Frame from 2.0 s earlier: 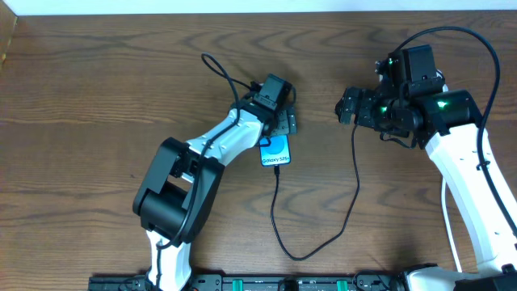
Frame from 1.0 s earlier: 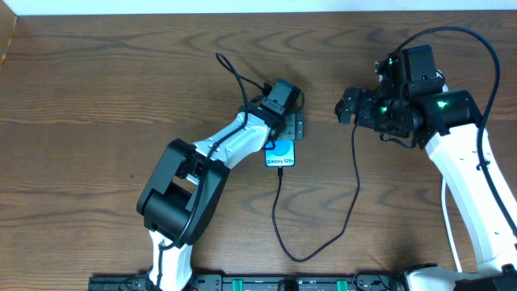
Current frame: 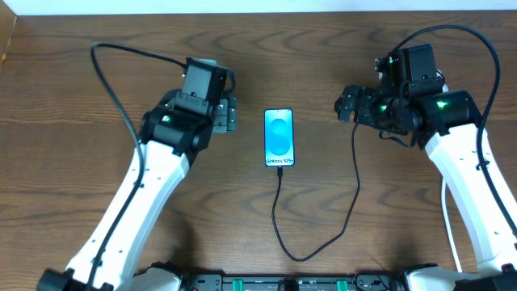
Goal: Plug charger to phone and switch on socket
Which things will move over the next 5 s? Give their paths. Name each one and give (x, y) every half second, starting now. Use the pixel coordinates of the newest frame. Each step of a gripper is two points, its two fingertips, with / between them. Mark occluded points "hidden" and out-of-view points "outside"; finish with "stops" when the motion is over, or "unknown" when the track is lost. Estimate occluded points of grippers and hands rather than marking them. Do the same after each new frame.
robot's right gripper: (337, 105)/(376, 115) (337, 105)/(376, 115) (338, 104)/(377, 113) (412, 90)/(454, 103) (454, 84)/(489, 98) (435, 84)/(463, 94) (424, 86)/(450, 94) (419, 91)/(446, 98) (417, 93)/(444, 99) (431, 83)/(462, 94) (467, 71)/(507, 88)

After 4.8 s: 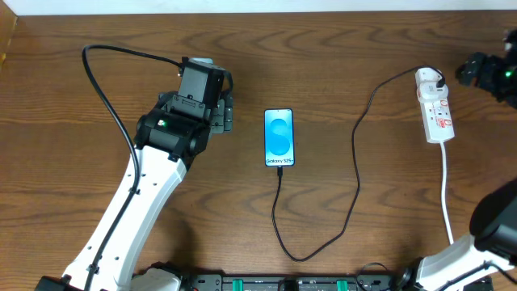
robot's left gripper: (179, 101)/(220, 104) (179, 101)/(220, 104) (179, 101)/(220, 104) (170, 121)/(212, 124) (159, 147)/(199, 144) (141, 150)/(181, 146) (143, 166)/(181, 160) stops

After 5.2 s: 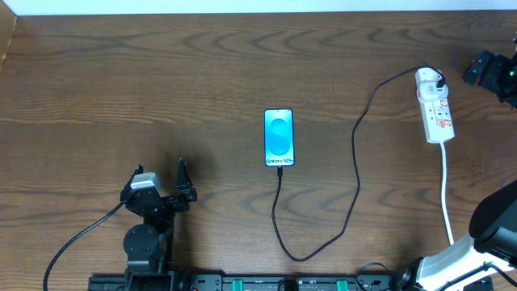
robot's right gripper: (469, 71)/(509, 89) (468, 71)/(509, 90) (430, 67)/(467, 80) (397, 89)/(438, 89) (384, 140)/(426, 136) (383, 151)/(427, 147) (391, 156)/(439, 154) (386, 160)/(433, 157) stops

